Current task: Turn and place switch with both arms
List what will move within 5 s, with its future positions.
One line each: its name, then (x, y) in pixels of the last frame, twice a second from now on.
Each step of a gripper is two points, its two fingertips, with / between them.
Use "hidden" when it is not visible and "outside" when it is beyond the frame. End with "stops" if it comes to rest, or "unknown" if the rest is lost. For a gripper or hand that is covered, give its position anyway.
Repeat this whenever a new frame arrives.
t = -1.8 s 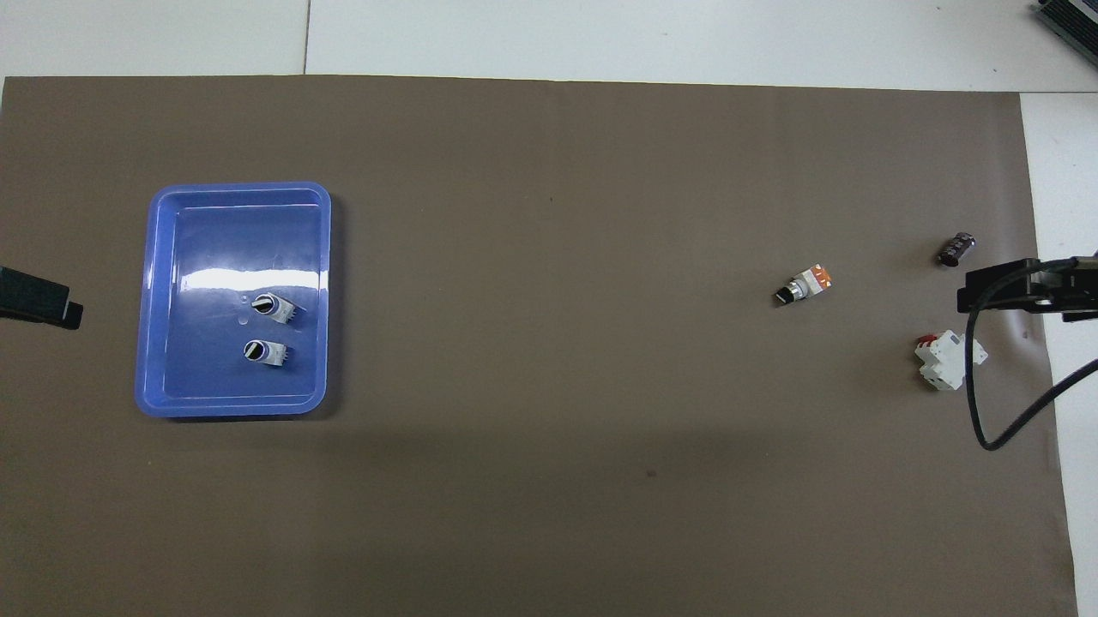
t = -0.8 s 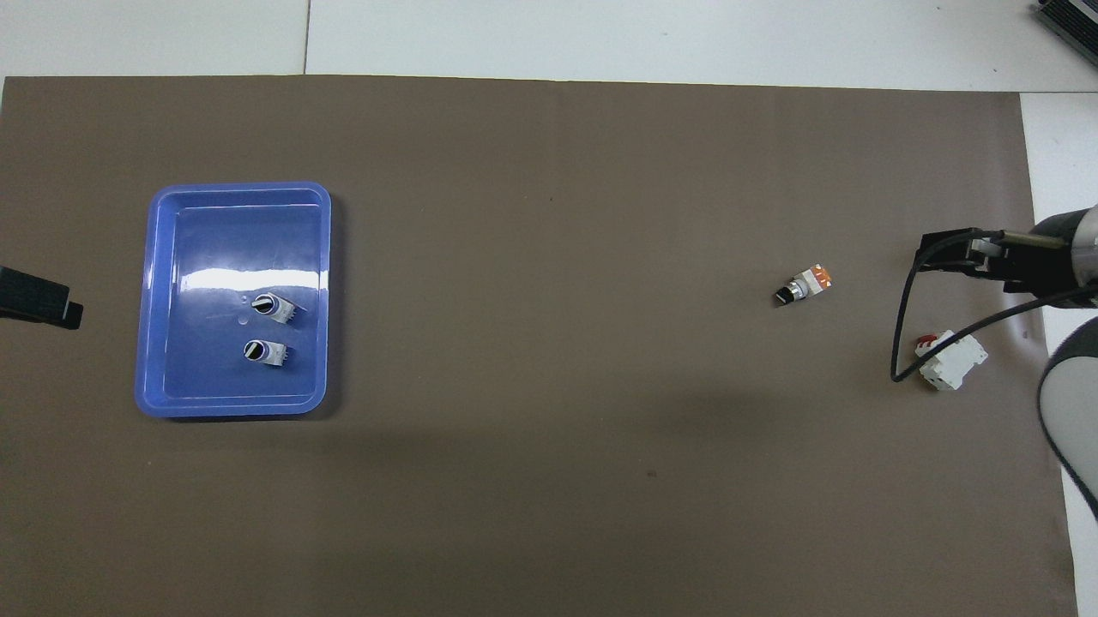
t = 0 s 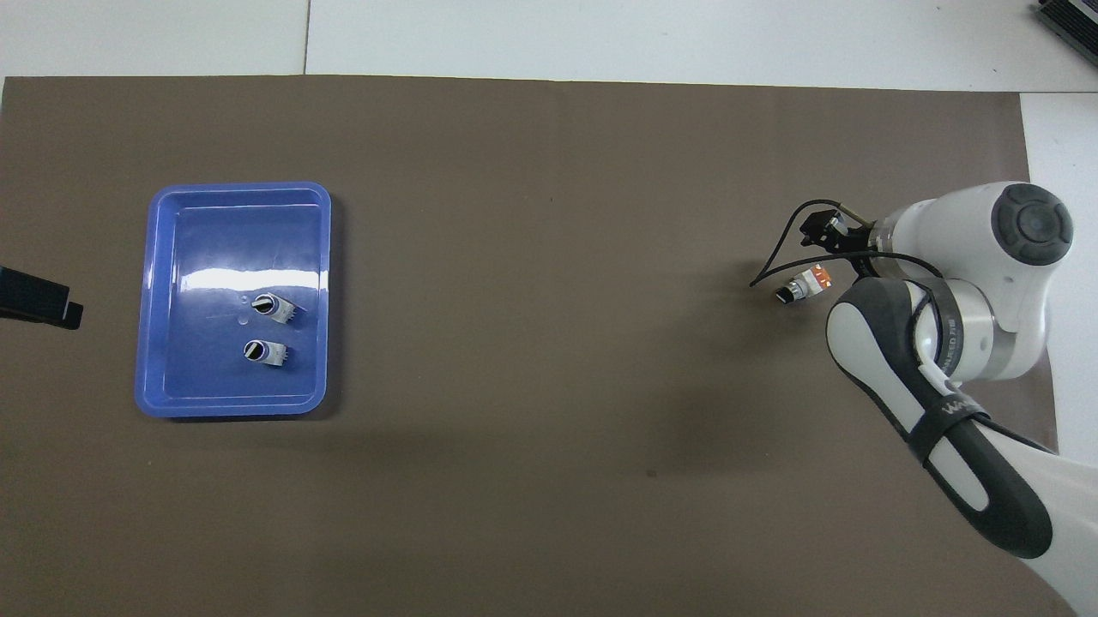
white and orange rotary switch with black knob: (803, 284) (808, 291) (818, 296) (795, 280) (687, 296) (596, 304) (546, 295) (509, 289) (499, 290) stops
robot's left gripper: (68, 316)/outside (68, 316)/outside (68, 316)/outside (70, 316)/outside (94, 321)/outside (195, 305)/(122, 332) (365, 259)/(316, 314) (454, 277)/(425, 307) (456, 262)/(441, 279) (473, 252)/(458, 270) (474, 263)/(468, 268)
robot's right gripper: (844, 288)/(799, 249) (832, 313)/(796, 278) (822, 299)/(803, 280) (769, 287)/(756, 260) (665, 328)/(658, 292) (588, 331)/(588, 291) (530, 323)/(532, 285) (489, 317)/(494, 280) stops

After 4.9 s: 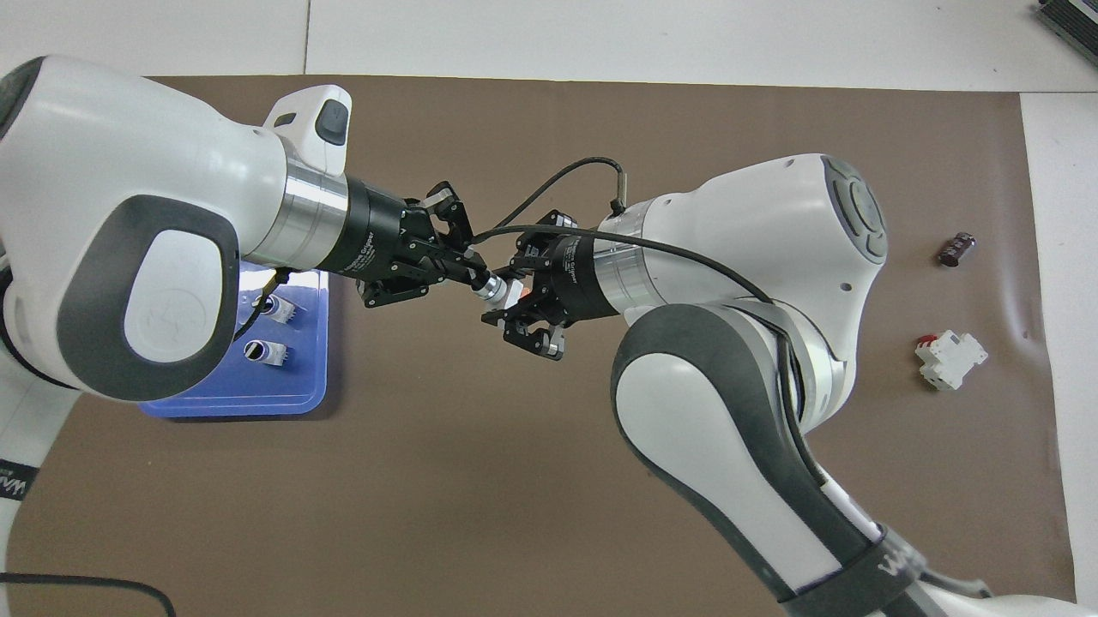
white and orange rotary switch with black knob: (499, 290) (494, 293) (490, 299) (483, 307) (477, 310) (475, 310) (452, 305) (378, 277) (307, 244) (264, 230) (273, 246)
robot's left gripper: (475, 262)/(468, 269) (476, 264)/(469, 267) (477, 275)/(471, 272) (468, 291)/(464, 285) (456, 298)/(452, 291) (453, 299)/(450, 292) (417, 292)/(413, 285) (365, 269)/(361, 261) (279, 232)/(275, 225) (252, 228)/(248, 222) (255, 248)/(253, 241)
robot's right gripper: (491, 315)/(496, 278) (487, 318)/(492, 281) (481, 323)/(486, 286) (473, 333)/(477, 296) (472, 332)/(476, 296) (472, 332)/(476, 296) (506, 343)/(510, 270) (648, 332)/(620, 246) (780, 308)/(711, 256) (964, 277)/(877, 256) (1031, 300)/(935, 284)

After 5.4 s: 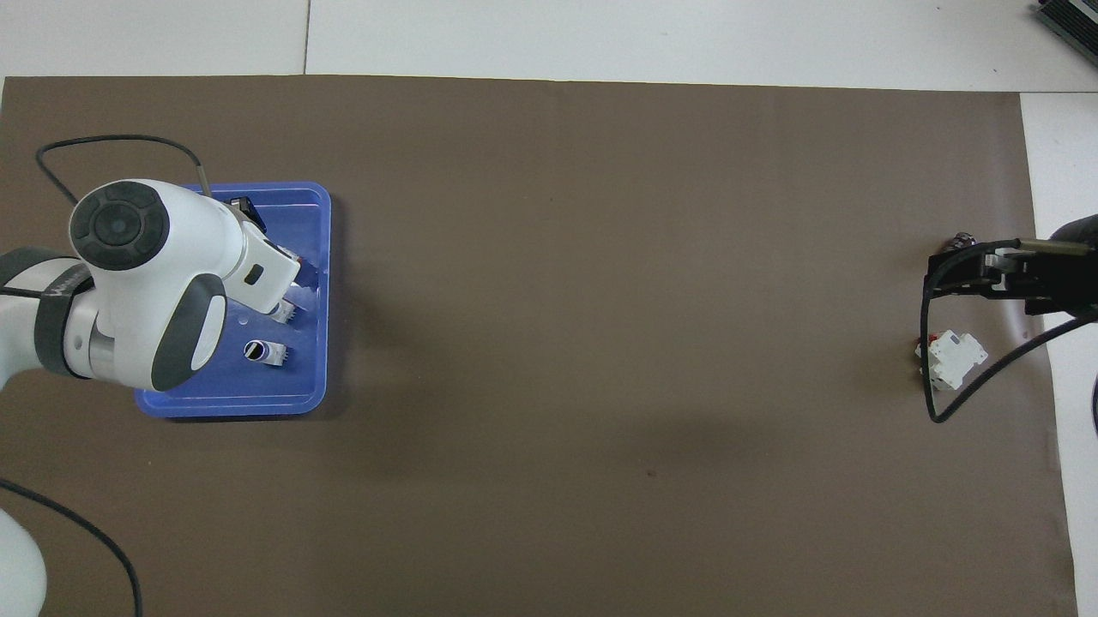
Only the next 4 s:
robot's left gripper: (272, 259)/(270, 252) (273, 262)/(270, 244) (249, 304)/(224, 247) (218, 341)/(163, 290) (213, 307)/(133, 289) (150, 287)/(54, 269) (66, 295)/outside (61, 310)/outside (52, 309)/outside

